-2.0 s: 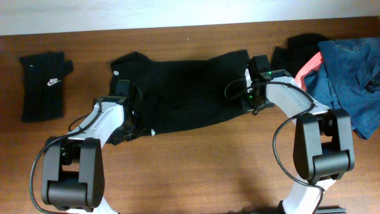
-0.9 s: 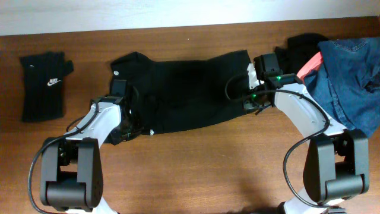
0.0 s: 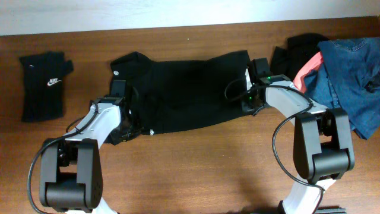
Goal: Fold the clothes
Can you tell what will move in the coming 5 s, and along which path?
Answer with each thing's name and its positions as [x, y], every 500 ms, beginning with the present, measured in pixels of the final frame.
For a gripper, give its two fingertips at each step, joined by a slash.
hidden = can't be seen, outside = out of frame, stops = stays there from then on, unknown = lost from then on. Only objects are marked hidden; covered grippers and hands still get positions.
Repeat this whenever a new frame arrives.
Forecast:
black T-shirt: [175, 95] [174, 96] [170, 99] [170, 99] [170, 100] stops
robot's left gripper: [128, 132]/[135, 130] [124, 133]/[131, 130] [113, 135]/[120, 131] [113, 135]/[119, 131] [113, 135]/[119, 131] [113, 135]/[120, 131] [108, 140]/[116, 136] [87, 89]/[110, 77] [91, 53]/[113, 47] [104, 50]/[122, 46] [111, 59]/[129, 55]
robot's right gripper: [251, 105]/[251, 105] [253, 118]/[253, 118] [248, 110]/[248, 110] [245, 101]/[245, 101] [244, 111]/[244, 111] [246, 118]/[247, 118] [242, 113]/[251, 113] [235, 91]/[257, 90] [230, 66]/[254, 64] [229, 61]/[252, 61] [233, 65]/[255, 68]

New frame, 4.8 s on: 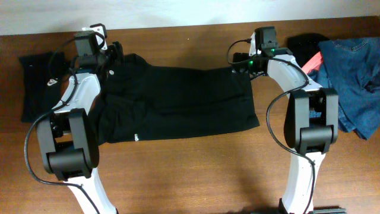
robot's left gripper: [105, 48]/[123, 45] [112, 68]/[130, 64] [109, 62]/[127, 58] [111, 65]/[129, 63] [108, 65]/[127, 62] [104, 66]/[121, 56] [107, 65]/[119, 58] [111, 63]/[115, 60] [108, 69]/[121, 63] [115, 65]/[115, 65] [114, 61]/[114, 61]
robot's right gripper: [234, 65]/[256, 67] [233, 65]/[256, 67] [227, 65]/[249, 67] [223, 66]/[246, 67] [224, 67]/[247, 68] [224, 67]/[247, 68] [224, 68]/[247, 69] [225, 69]/[247, 69] [227, 69]/[249, 69] [229, 70]/[248, 70] [229, 70]/[250, 71]

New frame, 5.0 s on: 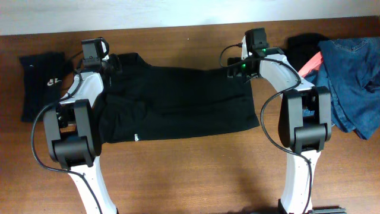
black T-shirt: [169, 102] [169, 102] [169, 102] [169, 101] [169, 101] [169, 101] [169, 102] [169, 104] [169, 108] [168, 111] [167, 114]
robot's left gripper: [114, 61]/[114, 61] [114, 61]/[114, 61] [114, 61]/[114, 61] [113, 55]/[113, 55] [112, 53]/[112, 53] [111, 53]/[111, 53] [110, 58]/[110, 58] [111, 69]/[111, 69] [108, 75]/[108, 75] [109, 82]/[109, 82] [105, 93]/[105, 93]
robot's right gripper: [229, 70]/[250, 71] [231, 70]/[248, 70] [238, 69]/[241, 69] [239, 69]/[239, 69] [239, 69]/[239, 69] [240, 65]/[240, 65] [239, 67]/[239, 67] [241, 66]/[241, 66] [242, 72]/[242, 72] [244, 81]/[244, 81] [243, 89]/[243, 89]

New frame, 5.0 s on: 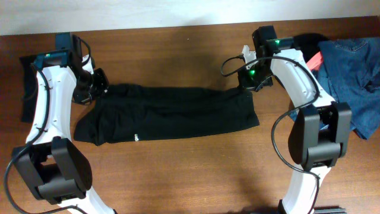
robot's left gripper: [105, 93]/[105, 93] [105, 100]/[105, 100] [109, 114]/[109, 114] [109, 129]/[109, 129] [108, 133]/[111, 132] [100, 119]/[112, 114] [114, 82]/[114, 82] [131, 95]/[131, 95] [130, 100]/[130, 100] [131, 106]/[131, 106] [130, 121]/[130, 121]
robot's right gripper: [243, 89]/[243, 89] [245, 94]/[245, 94] [242, 106]/[242, 106] [242, 109]/[242, 109] [242, 117]/[244, 117] [237, 108]/[251, 106] [239, 87]/[239, 87] [227, 110]/[227, 110] [230, 118]/[230, 118] [225, 111]/[225, 111] [234, 115]/[234, 115]

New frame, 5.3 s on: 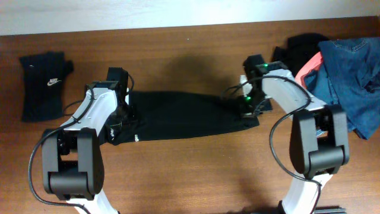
robot's left gripper: [127, 123]/[127, 123] [127, 124]/[127, 124] [127, 126]/[127, 126] [127, 126]/[127, 126] [128, 124]/[128, 124] [118, 92]/[125, 91] [121, 93]/[121, 93] [126, 114]/[126, 114] [124, 111]/[124, 111] [114, 99]/[114, 99] [115, 112]/[115, 112]
robot's right gripper: [248, 117]/[248, 117] [254, 114]/[254, 114] [234, 110]/[234, 110] [237, 126]/[237, 126] [242, 122]/[243, 122] [238, 115]/[245, 114] [225, 112]/[228, 112] [226, 112]/[229, 112] [226, 112]/[229, 112] [224, 111]/[231, 110] [220, 112]/[236, 110]

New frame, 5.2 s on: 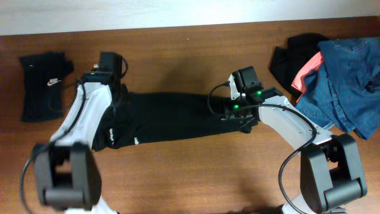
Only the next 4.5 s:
robot's left gripper: [114, 102]/[114, 102] [138, 107]/[138, 107] [142, 116]/[142, 116] [96, 99]/[120, 88] [71, 129]/[95, 111] [82, 137]/[104, 121] [85, 139]/[106, 124] [96, 135]/[112, 123] [103, 129]/[104, 128] [91, 115]/[93, 114]
robot's right gripper: [219, 112]/[237, 110] [219, 112]/[237, 110] [218, 113]/[238, 111] [220, 127]/[245, 124] [230, 146]/[257, 143] [234, 143]/[261, 141] [231, 137]/[257, 136] [230, 123]/[256, 128] [228, 115]/[254, 118] [236, 114]/[262, 118]

